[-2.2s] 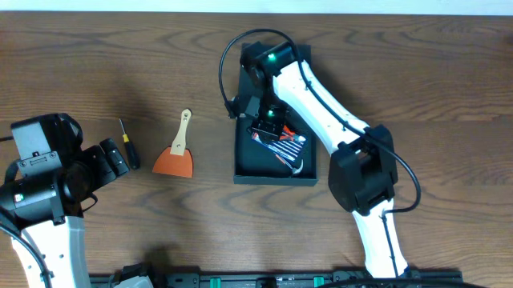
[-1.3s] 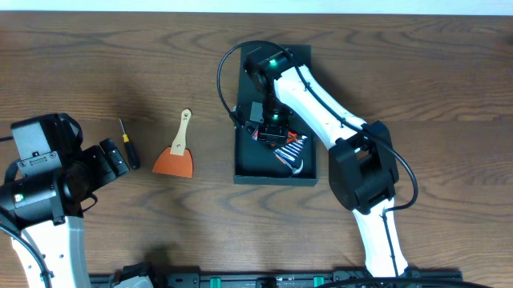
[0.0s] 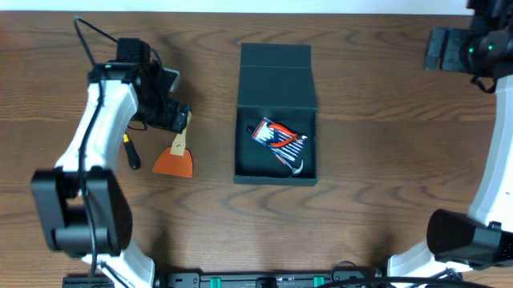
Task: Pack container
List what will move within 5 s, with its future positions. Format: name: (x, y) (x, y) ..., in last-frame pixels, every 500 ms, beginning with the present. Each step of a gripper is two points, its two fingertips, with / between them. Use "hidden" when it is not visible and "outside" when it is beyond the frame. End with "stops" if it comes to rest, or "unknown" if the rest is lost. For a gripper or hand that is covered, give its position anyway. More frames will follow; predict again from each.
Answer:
orange scraper with wooden handle: (176, 150) (176, 150) (176, 150) (176, 150) (176, 150) (176, 150) (174, 151) (173, 146) (193, 133) (243, 131) (260, 141)
robot's left gripper: (150, 116)/(185, 126) (159, 121)/(192, 131) (154, 118)/(188, 127) (161, 125)/(194, 134) (164, 127)/(196, 135) (169, 129)/(192, 134) (176, 131)/(185, 133) (179, 140)/(182, 140) (205, 90)/(207, 92) (278, 119)/(279, 122) (284, 132)/(284, 135)
robot's right gripper: (428, 52)/(480, 59) (422, 59)/(469, 67) (420, 58)/(467, 65) (421, 57)/(467, 65) (420, 58)/(467, 64) (420, 58)/(467, 64) (420, 58)/(467, 64) (420, 58)/(467, 64) (420, 59)/(467, 65) (427, 62)/(474, 69) (473, 71)/outside

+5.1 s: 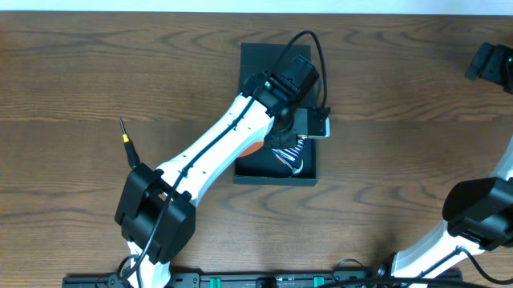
orange scraper with wooden handle: (264, 143) (269, 149) (268, 156) (269, 159) (270, 163) stops
robot's left gripper: (288, 133)/(288, 136) (295, 142)/(295, 144) (289, 152)/(288, 154) (289, 151)/(288, 161) (284, 138)/(286, 170) (124, 66)/(171, 84) (82, 121)/(123, 108) (113, 141)/(148, 128) (122, 152)/(155, 141) stops
robot's right gripper: (476, 72)/outside (471, 77)/outside (470, 78)/outside (470, 79)/outside (470, 79)/outside (469, 82)/outside stops

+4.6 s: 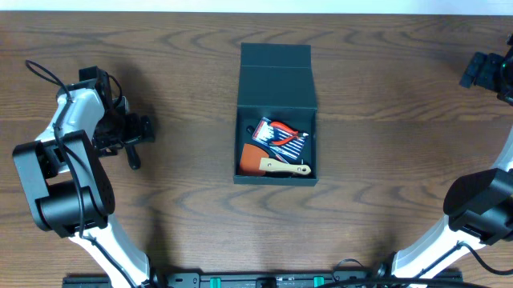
black and yellow screwdriver: (130, 146) (130, 146) (130, 146) (130, 146) (130, 147) (130, 147) (137, 152) (187, 152) (237, 153) (281, 154) (278, 155)
robot's left gripper: (119, 151)/(153, 141) (119, 152)/(153, 142) (115, 157)/(150, 147) (118, 156)/(146, 148) (125, 155)/(140, 150) (131, 153)/(133, 152) (140, 157)/(143, 156) (227, 117)/(229, 119) (278, 139)/(278, 142) (272, 156)/(272, 158) (268, 146)/(269, 170)

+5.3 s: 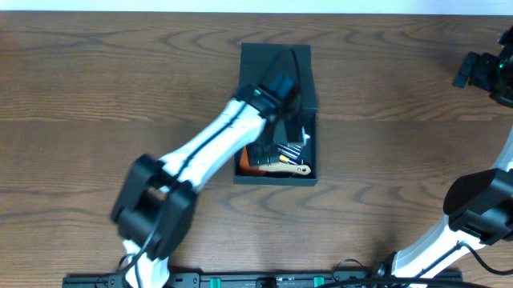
dark green box with hinged lid: (276, 115) (276, 115) (276, 115) (276, 115) (276, 115) (276, 115) (276, 114) (275, 106) (275, 92) (277, 99) (280, 112)
robot's left gripper: (260, 130)/(264, 158) (196, 71)/(202, 75) (206, 73)/(206, 73) (214, 83)/(214, 83) (230, 96)/(230, 96) (233, 94)/(233, 94) (240, 94)/(241, 94) (241, 81)/(241, 81) (240, 78)/(241, 78) (238, 66)/(238, 66) (233, 59)/(233, 59)
robot's right gripper: (455, 82)/(496, 97) (429, 72)/(429, 72) (374, 79)/(374, 79) (349, 94)/(349, 94) (332, 95)/(332, 95) (315, 105)/(315, 105) (309, 100)/(309, 100) (310, 93)/(310, 93) (319, 73)/(319, 73) (320, 77)/(320, 77) (328, 83)/(328, 83)

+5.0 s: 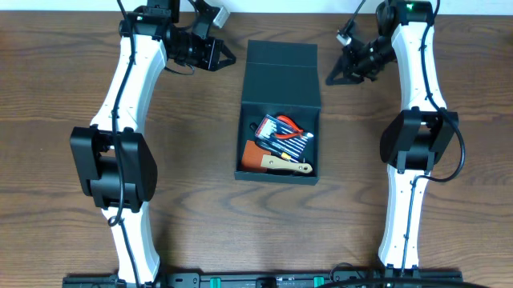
dark green box with hinged lid: (280, 113) (279, 113) (277, 112) (275, 110) (273, 106) (274, 99) (279, 111) (277, 143) stops
robot's left gripper: (232, 59)/(233, 59) (225, 86)/(225, 86) (231, 86)/(232, 86) (237, 88)/(237, 88) (238, 88)/(239, 88) (239, 77)/(239, 77) (239, 83)/(239, 83) (216, 117)/(217, 117) (207, 99)/(207, 99) (238, 93)/(238, 93) (239, 107)/(239, 108)
robot's right gripper: (331, 83)/(331, 83) (342, 90)/(342, 90) (319, 89)/(319, 89) (312, 85)/(312, 85) (309, 82)/(309, 82) (304, 83)/(304, 83) (313, 95)/(313, 95) (355, 89)/(356, 89) (343, 84)/(343, 84) (314, 95)/(314, 95) (314, 122)/(314, 122)

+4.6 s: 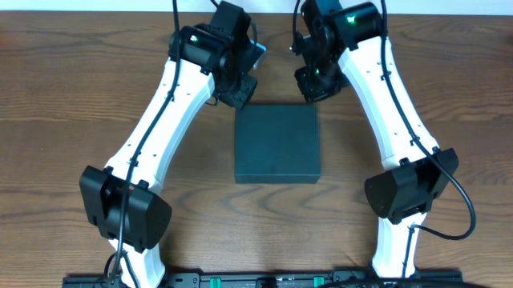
robot's left gripper: (238, 96)/(238, 97) (239, 110)/(240, 110) (240, 125)/(241, 126) (239, 127)/(242, 129) (143, 102)/(184, 107) (116, 133)/(166, 139) (114, 173)/(163, 177) (115, 178)/(164, 182) stops
robot's right gripper: (315, 100)/(315, 100) (312, 126)/(312, 126) (310, 139)/(310, 139) (309, 138)/(309, 138) (350, 70)/(390, 68) (392, 86)/(441, 90) (383, 166)/(430, 173) (385, 176)/(432, 184) (384, 188)/(432, 196) (373, 165)/(420, 165) (354, 163)/(397, 159)

